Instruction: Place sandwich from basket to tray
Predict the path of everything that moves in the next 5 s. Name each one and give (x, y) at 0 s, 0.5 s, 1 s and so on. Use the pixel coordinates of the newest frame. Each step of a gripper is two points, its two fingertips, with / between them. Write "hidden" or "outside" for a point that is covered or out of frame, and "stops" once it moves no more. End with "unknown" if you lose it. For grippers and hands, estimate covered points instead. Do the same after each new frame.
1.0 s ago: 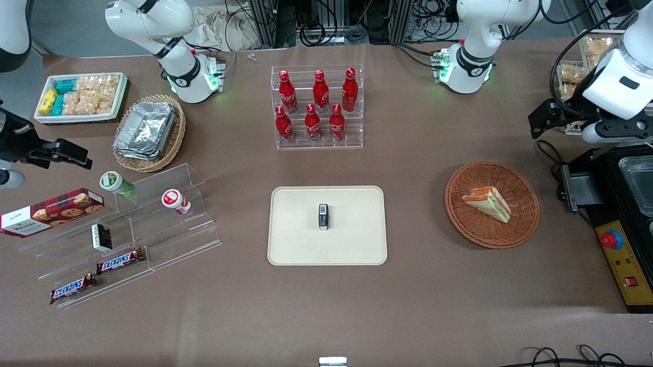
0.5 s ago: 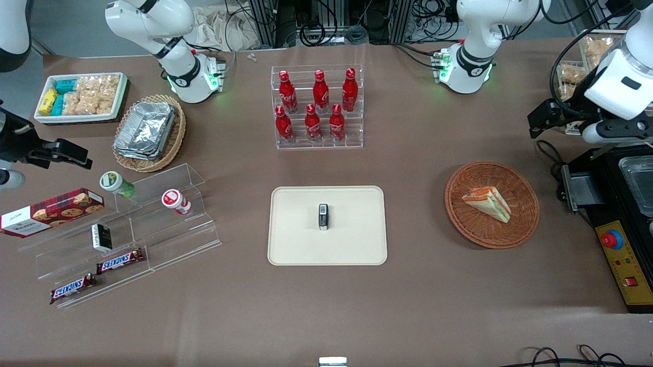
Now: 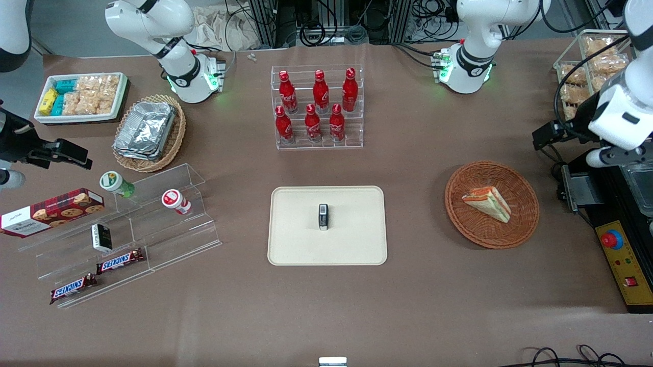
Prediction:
wrapped triangular sandwich: (488, 202) (488, 202) (488, 202) (489, 203) (492, 205) (479, 202) (430, 205) (391, 218) (376, 227) (370, 226) (368, 225)
gripper: (535, 147)/(576, 141) (508, 181)/(535, 163) (487, 201)/(502, 179) (478, 209)/(491, 187) (481, 207)/(487, 197) (493, 190)/(497, 186) (427, 179)/(434, 178) (378, 203)/(384, 203) (367, 212)/(373, 212) (359, 213)/(372, 214) (351, 208)/(382, 205)

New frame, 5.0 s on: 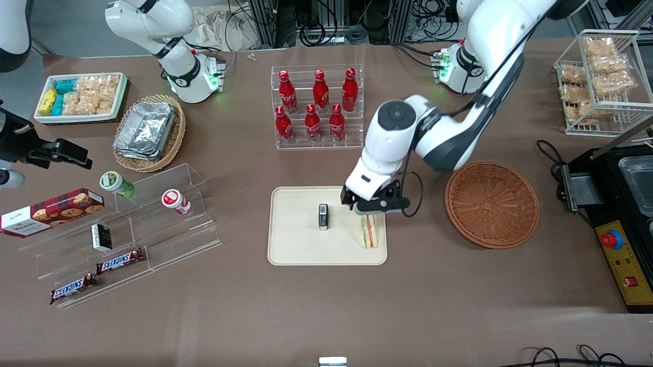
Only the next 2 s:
gripper: (350, 209)/(381, 206) (415, 170)/(452, 166) (507, 149)/(547, 142) (509, 142)/(547, 137) unknown

